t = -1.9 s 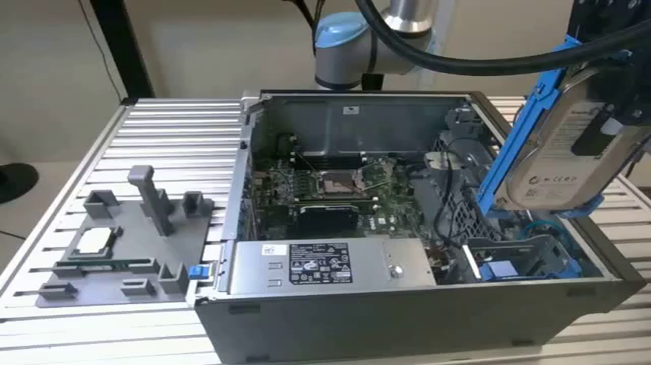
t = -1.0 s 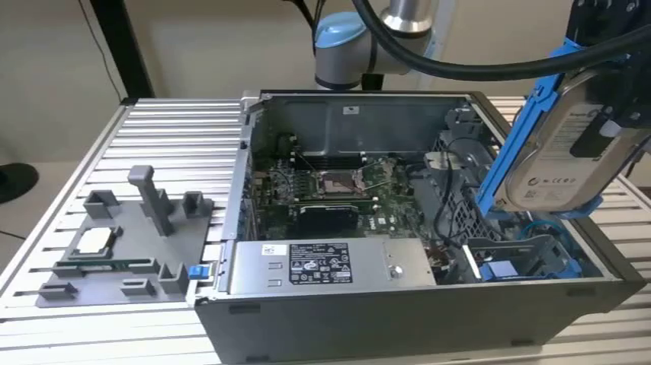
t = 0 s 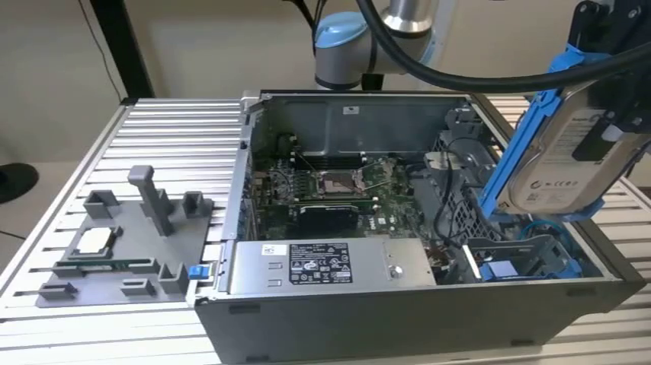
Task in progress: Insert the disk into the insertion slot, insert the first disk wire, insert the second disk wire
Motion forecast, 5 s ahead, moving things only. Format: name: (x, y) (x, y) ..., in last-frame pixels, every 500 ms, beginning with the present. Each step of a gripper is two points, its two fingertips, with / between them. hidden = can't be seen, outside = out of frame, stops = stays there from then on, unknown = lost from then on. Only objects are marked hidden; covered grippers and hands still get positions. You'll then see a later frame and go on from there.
hard disk in blue caddy: (576, 143) (577, 144) (577, 145) (578, 145) (579, 146) (579, 147) (579, 148) (580, 150) (578, 156) (574, 163) (570, 170)
gripper: (575, 147)/(575, 147) (577, 148)/(577, 148) (577, 149)/(577, 149) (578, 149)/(578, 149) (578, 150)/(578, 150) (578, 150)/(578, 150) (578, 151)/(578, 151) (578, 154)/(578, 154) (576, 161)/(576, 161) (573, 167)/(573, 167) (570, 173)/(570, 173)

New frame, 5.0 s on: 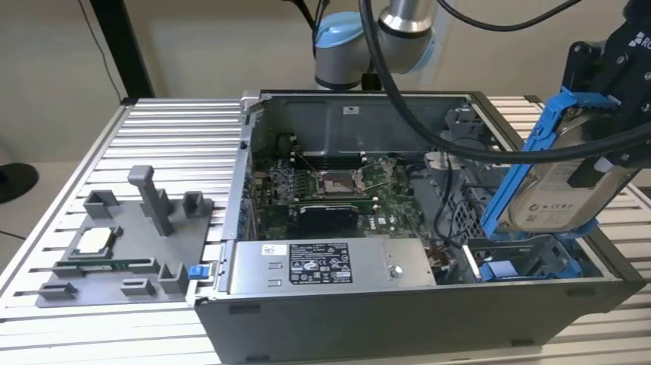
hard disk in blue caddy: (570, 170) (567, 177) (564, 183) (561, 189) (558, 195) (555, 200) (552, 204) (549, 209) (546, 213) (542, 219) (538, 224)
gripper: (570, 173)/(570, 173) (568, 180)/(568, 180) (565, 187)/(565, 187) (561, 193)/(561, 193) (557, 199)/(557, 199) (552, 201)/(552, 201) (549, 204)/(549, 204) (547, 208)/(547, 208) (542, 213)/(542, 213) (538, 218)/(538, 218) (534, 223)/(534, 223)

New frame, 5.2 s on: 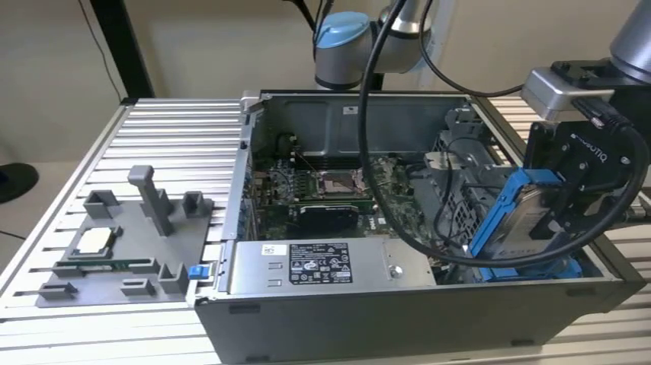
hard disk in blue caddy: (536, 227) (535, 230) (533, 231) (527, 239) (518, 250) (509, 261) (501, 270) stops
gripper: (532, 225)/(532, 225) (530, 228)/(530, 228) (530, 229)/(530, 229) (515, 195)/(558, 256) (517, 193)/(560, 253) (525, 180)/(572, 241) (524, 172)/(571, 233) (514, 167)/(558, 225) (504, 158)/(545, 212) stops

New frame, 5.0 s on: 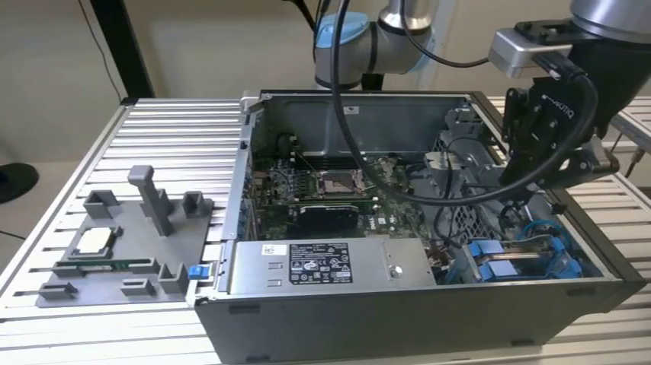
gripper: (499, 156)/(540, 209) (497, 157)/(539, 210) (509, 187)/(509, 187) (509, 186)/(509, 186) (508, 185)/(508, 185) (506, 182)/(506, 182) (506, 182)/(506, 182) (509, 184)/(509, 184) (517, 190)/(517, 190) (523, 196)/(523, 196) (529, 201)/(529, 201)

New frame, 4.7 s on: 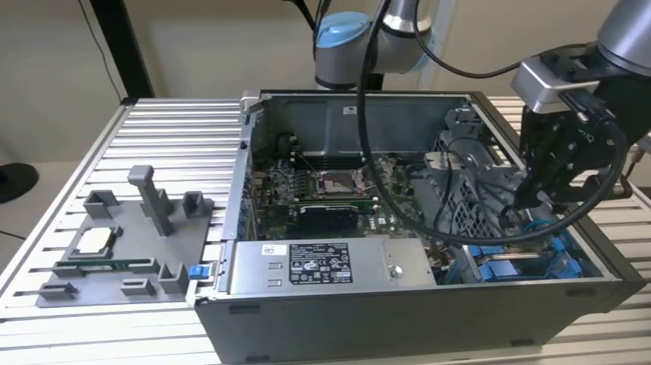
black disk wire: (495, 190) (499, 191) (501, 192) (502, 193) (503, 195) (503, 195) (503, 195) (505, 196) (510, 197) stops
gripper: (525, 198)/(525, 198) (531, 203)/(531, 203) (536, 207)/(536, 207) (536, 209)/(536, 209) (535, 212)/(535, 212) (536, 214)/(536, 214) (536, 216)/(536, 216) (539, 218)/(539, 218) (541, 225)/(541, 225) (539, 230)/(539, 230) (538, 232)/(538, 232)

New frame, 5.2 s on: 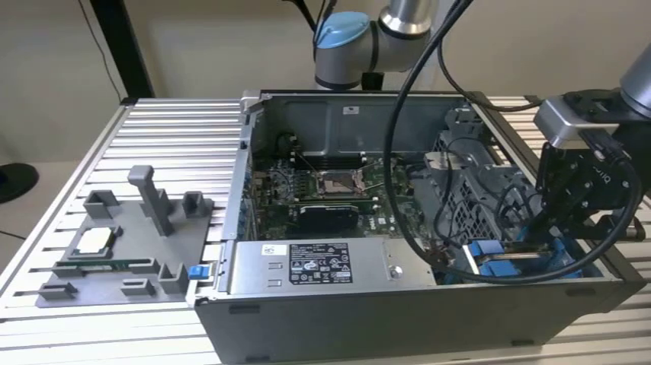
gripper: (539, 232)/(539, 232) (538, 233)/(538, 233) (537, 234)/(537, 234) (535, 235)/(535, 235) (534, 235)/(534, 235) (532, 189)/(570, 250) (542, 176)/(582, 237) (546, 169)/(588, 229) (550, 167)/(593, 227) stops

